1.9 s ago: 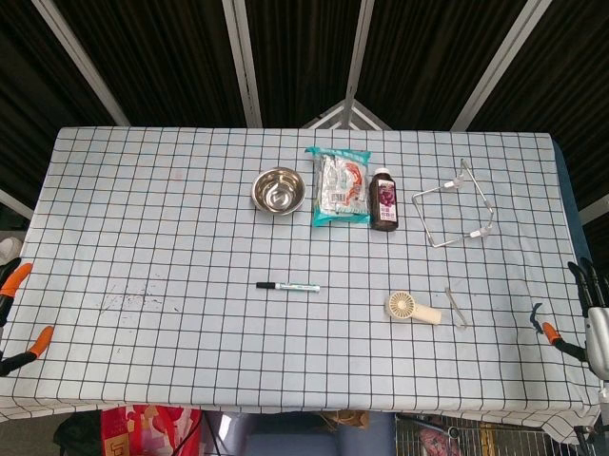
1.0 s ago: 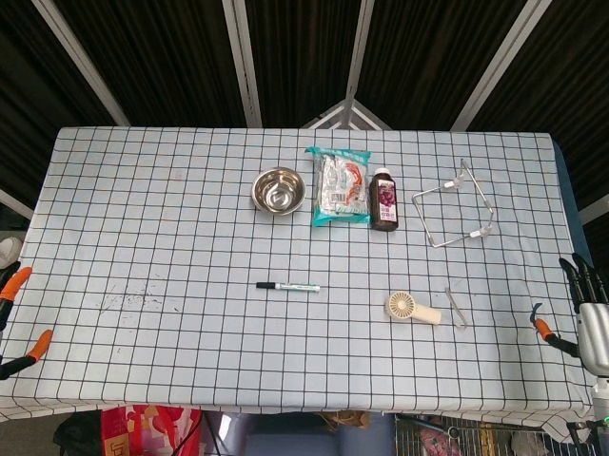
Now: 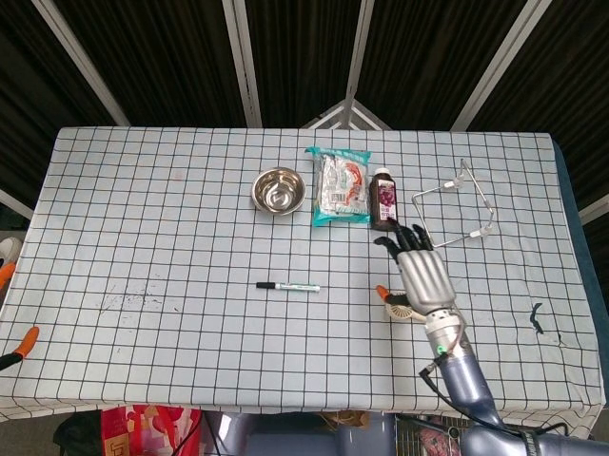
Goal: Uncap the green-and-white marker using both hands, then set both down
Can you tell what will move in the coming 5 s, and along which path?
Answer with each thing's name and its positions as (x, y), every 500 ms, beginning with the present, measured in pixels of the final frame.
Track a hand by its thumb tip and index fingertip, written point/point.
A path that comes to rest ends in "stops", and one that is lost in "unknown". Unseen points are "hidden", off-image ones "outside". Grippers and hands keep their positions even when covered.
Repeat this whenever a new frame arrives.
green-and-white marker: (291, 287) (291, 287) (291, 287) (291, 287) (291, 287) (291, 287) (291, 288) (288, 286) (293, 280) (316, 263) (302, 268)
black marker cap: (265, 285) (265, 285) (265, 285) (265, 285) (265, 285) (265, 285) (265, 287) (262, 286) (264, 283) (282, 260) (265, 267)
left robot hand: (36, 329)/(13, 266) (26, 326)/(4, 264) (19, 324)/(1, 263) (12, 324)/(0, 264) (9, 329)/(0, 268) (11, 329)/(0, 268) (19, 326)/(0, 265) (19, 327)/(0, 266) (33, 321)/(13, 260) (93, 306)/(80, 246) (146, 290)/(140, 242)
right robot hand: (379, 287)/(375, 241) (330, 292)/(326, 256) (307, 299)/(303, 271) (291, 302)/(289, 280) (295, 294)/(294, 280) (304, 292)/(303, 280) (303, 293)/(303, 283) (300, 292)/(301, 282) (305, 285)/(305, 275) (332, 272)/(333, 257) (320, 276)/(321, 262)

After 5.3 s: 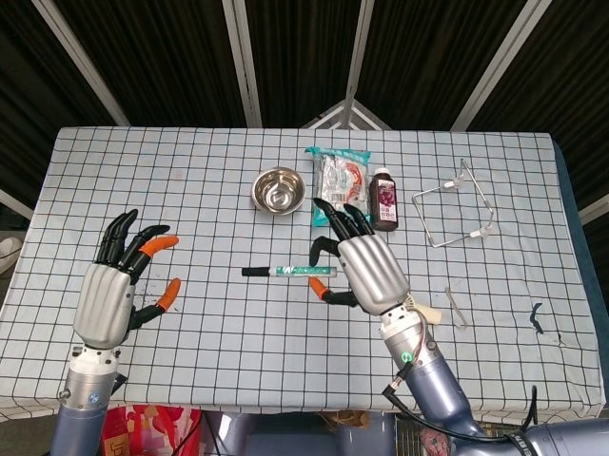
green-and-white marker: (294, 272) (268, 278) (250, 279) (244, 279) (249, 279) (255, 276) (260, 269) (257, 272) (253, 273) stops
black marker cap: (255, 272) (229, 281) (211, 279) (206, 285) (213, 287) (220, 286) (228, 271) (224, 274) (221, 275) stops
left robot hand: (177, 280)/(176, 239) (183, 281)/(183, 249) (187, 282)/(187, 252) (191, 283)/(193, 258) (200, 290)/(203, 260) (207, 294)/(210, 267) (209, 292)/(211, 266) (210, 286)/(211, 260) (215, 284)/(216, 260) (222, 283)/(222, 266) (221, 283)/(221, 268)
right robot hand: (312, 279)/(313, 264) (285, 285)/(285, 270) (267, 285)/(267, 270) (260, 286)/(259, 271) (263, 283)/(262, 269) (267, 279)/(267, 265) (270, 276)/(271, 261) (267, 279)/(268, 263) (263, 280)/(265, 265) stops

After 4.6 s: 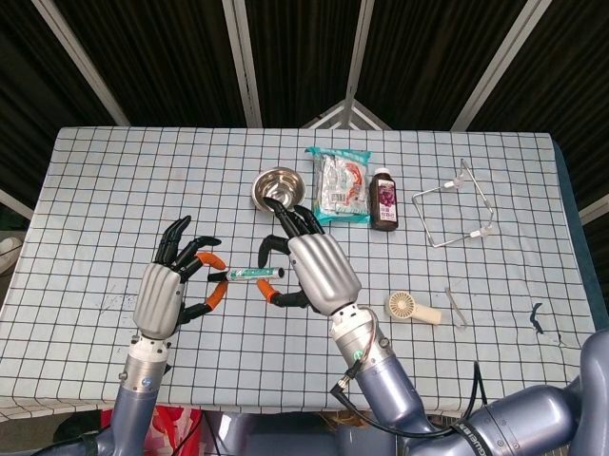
green-and-white marker: (250, 275) (251, 275) (251, 276) (251, 276) (253, 273) (258, 270) (278, 260) (300, 270) (308, 276) (309, 278) (314, 274)
black marker cap: (217, 277) (219, 277) (219, 278) (219, 279) (217, 278) (212, 278) (196, 279) (184, 287) (202, 287) (207, 284) (207, 282)
left robot hand: (224, 282)/(224, 267) (220, 283)/(221, 268) (220, 285)/(219, 271) (220, 285)/(220, 273) (216, 284)/(216, 272) (210, 283)/(210, 272) (195, 285)/(194, 273) (183, 292)/(182, 281) (200, 291)/(201, 282) (211, 294)/(214, 279) (191, 291)/(186, 249)
right robot hand: (260, 281)/(262, 266) (262, 281)/(263, 267) (262, 282)/(263, 268) (262, 282)/(264, 268) (264, 280)/(265, 266) (269, 276)/(270, 262) (286, 266)/(289, 252) (309, 276)/(312, 263) (317, 283)/(320, 270) (318, 284)/(321, 272) (323, 279)/(325, 268)

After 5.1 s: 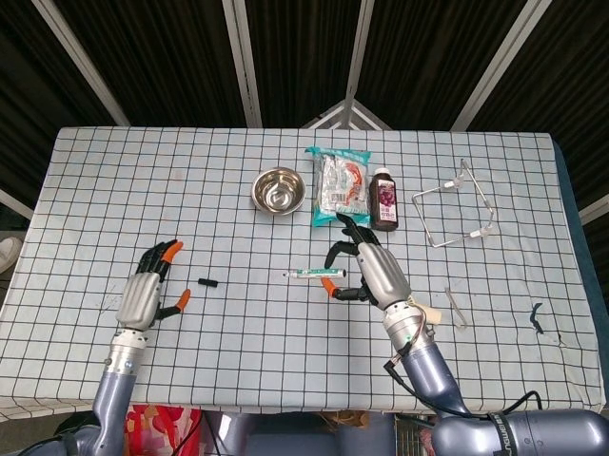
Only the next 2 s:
green-and-white marker: (315, 274) (319, 281) (326, 287) (329, 294) (329, 294)
left robot hand: (187, 291)/(181, 243) (109, 288)/(93, 234) (69, 294)/(47, 239) (69, 296)/(48, 241) (53, 302)/(27, 246)
right robot hand: (324, 278)/(326, 267) (326, 286)/(329, 276) (332, 291)/(335, 280) (339, 302)/(346, 248) (383, 280)/(394, 230)

